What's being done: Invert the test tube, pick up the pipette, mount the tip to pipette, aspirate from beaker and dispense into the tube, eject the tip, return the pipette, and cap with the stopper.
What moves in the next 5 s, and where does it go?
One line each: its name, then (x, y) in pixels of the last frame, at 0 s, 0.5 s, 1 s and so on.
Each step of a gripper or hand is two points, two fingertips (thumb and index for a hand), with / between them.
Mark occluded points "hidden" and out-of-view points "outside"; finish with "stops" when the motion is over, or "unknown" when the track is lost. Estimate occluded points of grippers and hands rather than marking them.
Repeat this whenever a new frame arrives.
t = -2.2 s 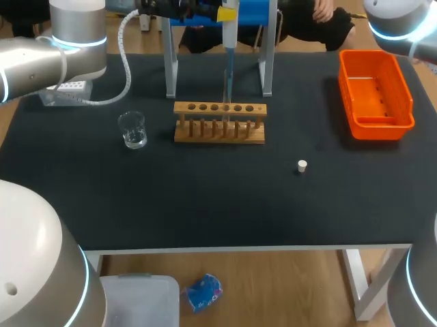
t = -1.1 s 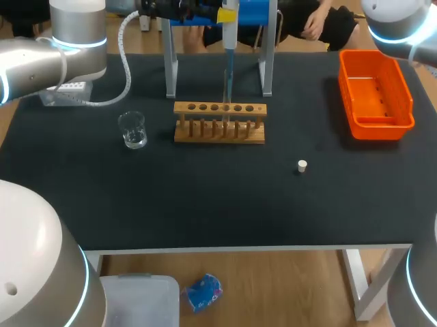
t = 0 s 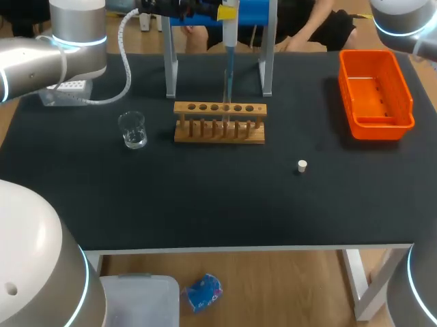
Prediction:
white and blue pipette with blue tip: (230, 30) (230, 30) (230, 30) (230, 30) (230, 30) (230, 30) (230, 29) (230, 27) (229, 24) (229, 22) (228, 19)
human hand on the right: (283, 45)/(279, 52) (279, 45)/(276, 52) outside outside (292, 37)/(290, 47) (289, 38)/(286, 48) (286, 39)/(282, 48) stops
robot's left gripper: (239, 5)/(237, 10) (239, 5)/(237, 10) (239, 5)/(237, 10) (239, 5)/(237, 10) (239, 5)/(237, 10) (239, 5)/(237, 10) (239, 5)/(237, 10) (238, 3)/(237, 8) outside/(236, 5) outside/(236, 2) outside
robot's right gripper: outside outside (277, 26)/(282, 2) (273, 71)/(276, 48) (269, 88)/(272, 64) stops

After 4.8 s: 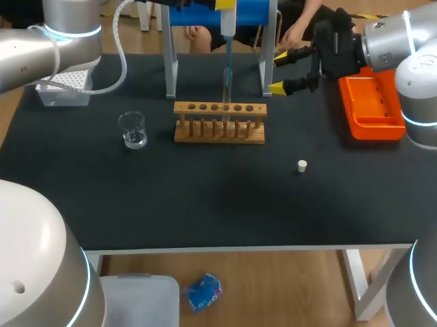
white and blue pipette with blue tip: (228, 20) (227, 17) (227, 14) (227, 12) (227, 10) (227, 7) (228, 4) (229, 2) (229, 0) (225, 1) (223, 4)
human hand on the left: (197, 30)/(194, 37) (197, 30)/(194, 37) (197, 30)/(195, 37) (201, 29)/(196, 39) (205, 29)/(197, 41) (206, 29)/(197, 43) (206, 30)/(197, 44) (210, 31)/(197, 44) stops
robot's left gripper: outside/(235, 0) outside outside outside outside outside outside outside outside outside outside

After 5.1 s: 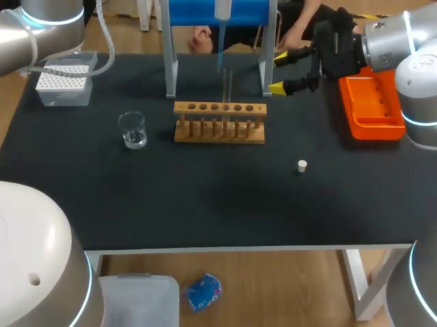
white and blue pipette with blue tip: (223, 4) (229, 20) (235, 35) (236, 46) (237, 57) (238, 66) (241, 72) (242, 77) stops
human hand on the left: (210, 33)/(198, 46) (209, 31)/(199, 42) (208, 30)/(199, 38) (211, 30)/(202, 36) (214, 30)/(205, 36) (217, 29)/(207, 36) (218, 29)/(208, 37) (211, 29)/(204, 38) (211, 29)/(204, 37) (213, 29)/(205, 36) (215, 29)/(206, 35)
human hand on the right: (283, 42)/(279, 51) (282, 40)/(278, 49) (281, 38)/(277, 47) (283, 36)/(278, 45) (285, 34)/(281, 44) (288, 34)/(284, 43) (293, 39)/(290, 49) (283, 41)/(280, 50) (298, 34)/(298, 43) (321, 24)/(324, 33) (343, 15)/(350, 24)
robot's left gripper: outside outside/(245, 3) (248, 13)/(246, 21) (248, 19)/(246, 27) (246, 31)/(246, 39) (247, 42)/(248, 50) (249, 48)/(250, 56) (250, 55)/(252, 63) stops

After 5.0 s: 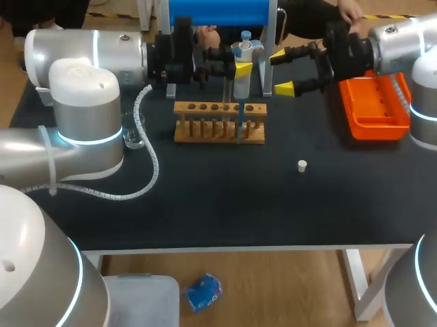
white and blue pipette with blue tip: (242, 80) (242, 80) (242, 80) (242, 80) (242, 80) (242, 80) (242, 80) (242, 79) (246, 77) (256, 72) (292, 67)
human hand on the right: (343, 15)/(350, 24) (328, 12)/(333, 18) (345, 22)/(352, 32) (340, 23)/(345, 33) (340, 27)/(345, 38) (342, 27)/(346, 38) (347, 26)/(350, 37) (349, 25)/(353, 36) (347, 25)/(351, 37) (345, 25)/(348, 38) (346, 20)/(353, 31)
robot's left gripper: (250, 57)/(252, 64) (250, 57)/(252, 64) (250, 57)/(252, 64) (250, 57)/(252, 64) (250, 57)/(252, 64) (250, 57)/(252, 64) (250, 57)/(252, 64) (250, 56)/(252, 64) (250, 54)/(253, 66) (248, 47)/(255, 74) (247, 47)/(255, 74)
robot's right gripper: (272, 89)/(267, 64) (263, 91)/(254, 65) (249, 96)/(239, 70) (242, 98)/(231, 73) (239, 94)/(231, 75) (239, 92)/(233, 80) (237, 93)/(231, 80) (233, 90)/(230, 83) (235, 88)/(231, 81) (248, 84)/(244, 77) (284, 77)/(281, 70)

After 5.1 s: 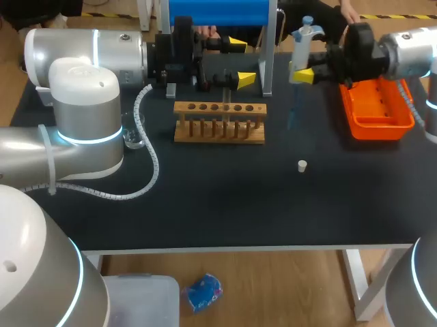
white and blue pipette with blue tip: (300, 65) (309, 63) (333, 55) (367, 46) (387, 43) (400, 44) (406, 44) stops
human hand on the left: (215, 30)/(206, 37) (215, 30)/(206, 37) (215, 30)/(206, 37) (216, 30)/(207, 37) (214, 30)/(206, 37) (209, 29)/(203, 36) (210, 29)/(203, 37) outside outside (218, 33)/(210, 48) outside
human hand on the right: (346, 19)/(354, 30) (345, 22)/(352, 34) (344, 21)/(350, 32) (345, 22)/(352, 32) (343, 24)/(350, 34) (338, 26)/(344, 36) stops
robot's left gripper: (247, 47)/(255, 74) (247, 47)/(255, 74) (247, 47)/(255, 74) (247, 47)/(255, 74) (247, 47)/(255, 74) (247, 47)/(255, 74) (247, 47)/(255, 74) (253, 39)/(261, 65) (285, 11)/(291, 36) outside/(328, 21) (322, 0)/(331, 22)
robot's right gripper: (291, 75)/(288, 68) (300, 73)/(297, 66) (323, 63)/(320, 56) (359, 52)/(357, 45) (383, 49)/(381, 42) (395, 49)/(394, 42) stops

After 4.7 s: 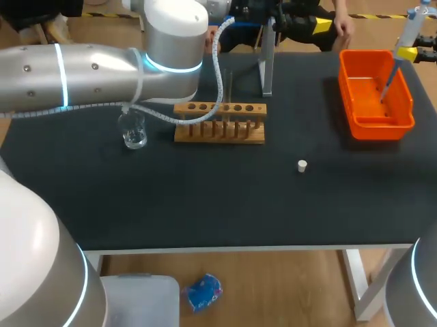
human hand on the left: (218, 33)/(210, 48) outside outside outside outside (208, 33)/(203, 46) outside outside outside outside outside
robot's left gripper: outside/(331, 22) (325, 1)/(334, 23) outside/(365, 22) outside/(375, 21) (373, 1)/(383, 14) (388, 6)/(388, 6) outside outside outside outside outside

